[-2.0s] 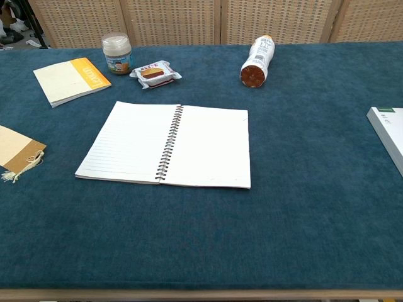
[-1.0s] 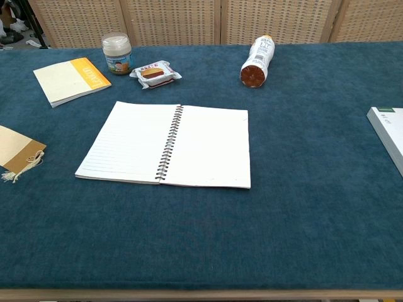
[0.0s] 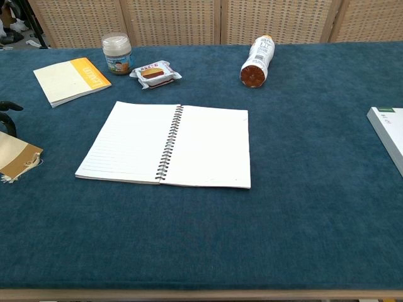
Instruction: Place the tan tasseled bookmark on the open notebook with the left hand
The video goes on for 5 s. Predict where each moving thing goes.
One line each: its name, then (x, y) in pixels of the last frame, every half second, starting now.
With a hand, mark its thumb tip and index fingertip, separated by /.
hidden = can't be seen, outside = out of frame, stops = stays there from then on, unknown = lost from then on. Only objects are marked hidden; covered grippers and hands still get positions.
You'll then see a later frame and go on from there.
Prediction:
tan tasseled bookmark: (0, 148) (7, 130) (50, 110) (115, 112) (167, 128) (196, 150) (198, 146) stops
five-fingered robot hand: (0, 157)/(14, 138) (4, 143)/(23, 120) (33, 121)/(70, 94) (94, 115)/(137, 94) (148, 124)/(190, 113) (178, 142)/(218, 138) (181, 143)/(218, 139) (179, 143)/(216, 140) (178, 143)/(214, 139) (181, 141)/(219, 139) (176, 138)/(222, 133)

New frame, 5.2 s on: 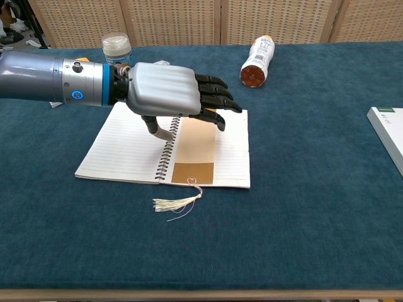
five-fingered robot hand: (173, 137)/(222, 130) (176, 132)/(234, 115) (155, 167)/(216, 137) (131, 195)/(195, 163) (130, 204)/(192, 176) (140, 202)/(200, 178) (143, 200)/(201, 178) (140, 202)/(197, 180) (136, 203)/(192, 182) (136, 203)/(194, 179) (132, 197)/(193, 170)

